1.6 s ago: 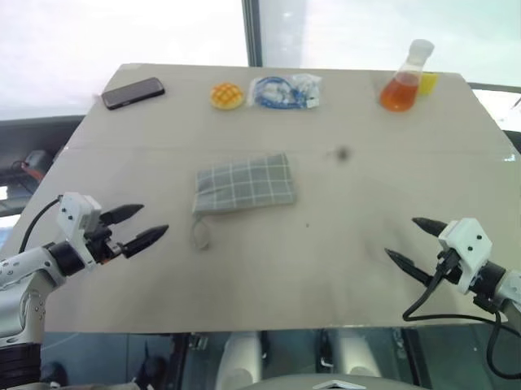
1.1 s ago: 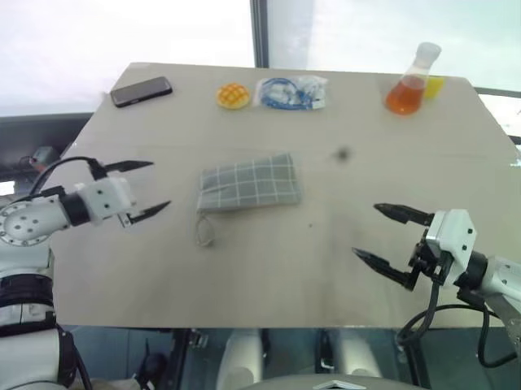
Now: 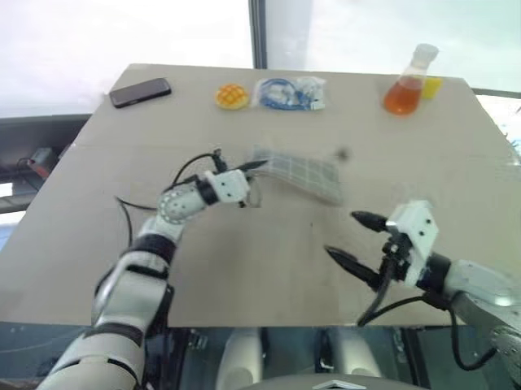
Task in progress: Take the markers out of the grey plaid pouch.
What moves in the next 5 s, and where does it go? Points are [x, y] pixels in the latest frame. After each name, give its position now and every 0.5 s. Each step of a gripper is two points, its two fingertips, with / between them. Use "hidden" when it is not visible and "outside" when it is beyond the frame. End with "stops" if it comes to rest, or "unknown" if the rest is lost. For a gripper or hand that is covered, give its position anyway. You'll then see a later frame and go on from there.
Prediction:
grey plaid pouch: [298, 174] [305, 172] [311, 170] [315, 171] [315, 173] [313, 177] [303, 186] [301, 188] [300, 181] [305, 179] [306, 184]
left gripper: [268, 161]/[266, 164] [274, 160]/[273, 164] [278, 162]/[278, 165] [278, 167]/[278, 169] [277, 168]/[277, 171] [269, 180]/[269, 184] [266, 185]/[266, 188] [267, 187]/[267, 190] [269, 193]/[270, 196] [277, 198]/[278, 201] [285, 205]/[287, 207]
right gripper: [351, 213]/[324, 246] [327, 199]/[312, 215] [305, 188]/[298, 192] [287, 187]/[276, 195] [283, 189]/[280, 192] [376, 186]/[374, 188] [370, 202]/[361, 208] [329, 204]/[325, 208] [314, 191]/[311, 194] [306, 177]/[304, 182] [304, 173]/[297, 184]

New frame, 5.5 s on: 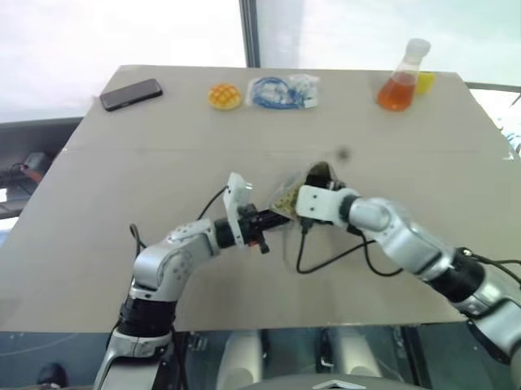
grey plaid pouch: [304, 191] [304, 192] [311, 183] [322, 181] [312, 152] [312, 143] [287, 134] [305, 153] [335, 190] [329, 191] [311, 183]
green highlighter: hidden [323, 190] [345, 137] [384, 132] [326, 82] [365, 38] [341, 89] [362, 89] [385, 141] [373, 168] [364, 170]
left gripper: [291, 214]/[292, 217] [280, 202]/[282, 205] [278, 189]/[279, 192] [283, 188]/[284, 190] [282, 163]/[283, 166] [270, 141]/[273, 143] [251, 118]/[254, 119] [266, 143]/[268, 145] [294, 182]/[296, 185] [291, 183]/[292, 186] [276, 178]/[277, 180]
right gripper: [312, 175]/[296, 192] [322, 187]/[317, 198] [339, 140]/[335, 143] [378, 132]/[377, 136] [322, 77]/[324, 87] [369, 24]/[364, 42] [339, 80]/[338, 96] [361, 81]/[358, 96] [380, 135]/[379, 145] [368, 149]/[366, 165] [364, 133]/[356, 160]

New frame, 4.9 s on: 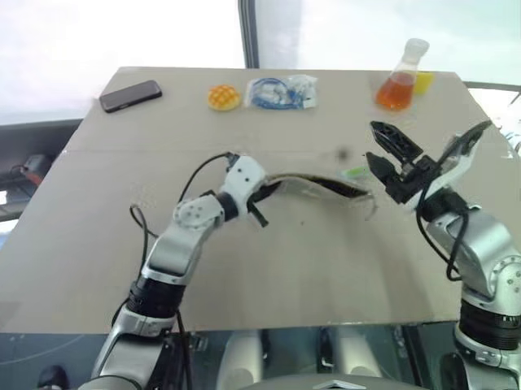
grey plaid pouch: [317, 186] [287, 173] [287, 173] [286, 191] [280, 191] [283, 179] [272, 170] [275, 175] [279, 179] stops
left gripper: [281, 180]/[282, 182] [256, 171]/[257, 173] [258, 181]/[260, 184] [262, 203]/[263, 206] [260, 207]/[261, 210] [256, 188]/[258, 191] [241, 183]/[241, 186] [247, 191]/[248, 194] [254, 199]/[255, 202] [260, 212]/[261, 214] [253, 201]/[254, 203]
right gripper: [370, 123]/[366, 153] [337, 174]/[315, 189] [291, 174]/[287, 180] [278, 184]/[270, 194] [278, 184]/[261, 200] [281, 175]/[273, 185] [268, 163]/[263, 171] [273, 170]/[267, 180] [279, 178]/[271, 189] [284, 176]/[269, 194] [281, 183]/[272, 193]

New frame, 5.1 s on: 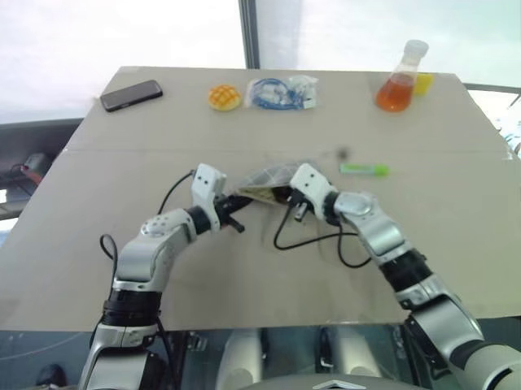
grey plaid pouch: [279, 182] [283, 175] [282, 178] [272, 175] [271, 174] [275, 181] [275, 186] [271, 189] [266, 195] [263, 196] [265, 191]
left gripper: [252, 197]/[252, 200] [253, 180]/[255, 182] [255, 190]/[256, 193] [255, 184]/[256, 187] [254, 181]/[256, 184] [258, 192]/[259, 195] [261, 203]/[262, 205] [263, 212]/[263, 214] [257, 219]/[258, 221] [254, 220]/[255, 222] [256, 214]/[256, 217]
right gripper: [280, 185]/[273, 193] [284, 186]/[280, 194] [279, 173]/[274, 185] [273, 174]/[269, 183] [271, 177]/[267, 182] [268, 178]/[264, 186] [275, 176]/[269, 189] [277, 178]/[264, 196] [269, 184]/[254, 203] [265, 187]/[253, 202] [265, 187]/[259, 195]

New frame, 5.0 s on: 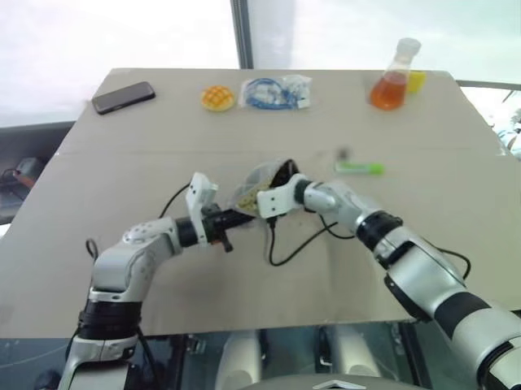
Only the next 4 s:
grey plaid pouch: [265, 191] [261, 174] [246, 161] [231, 149] [222, 152] [211, 164] [208, 174] [204, 177] [200, 180]
black marker with red cap: hidden hidden hidden [422, 154] [417, 190] [412, 198] [409, 205] stops
left gripper: [256, 214]/[256, 217] [249, 197]/[250, 200] [236, 183]/[238, 186] [224, 169]/[225, 171] [213, 176]/[217, 182] [199, 188]/[207, 198] [200, 210]/[210, 223] [203, 223]/[212, 236] [205, 232]/[213, 246]
right gripper: [265, 187]/[259, 195] [317, 174]/[313, 180] [368, 166]/[365, 171] [420, 158]/[418, 162] [409, 197]/[401, 205] [393, 210]/[378, 224] [396, 229]/[370, 253] [411, 242]/[384, 268] [422, 252]/[395, 280]

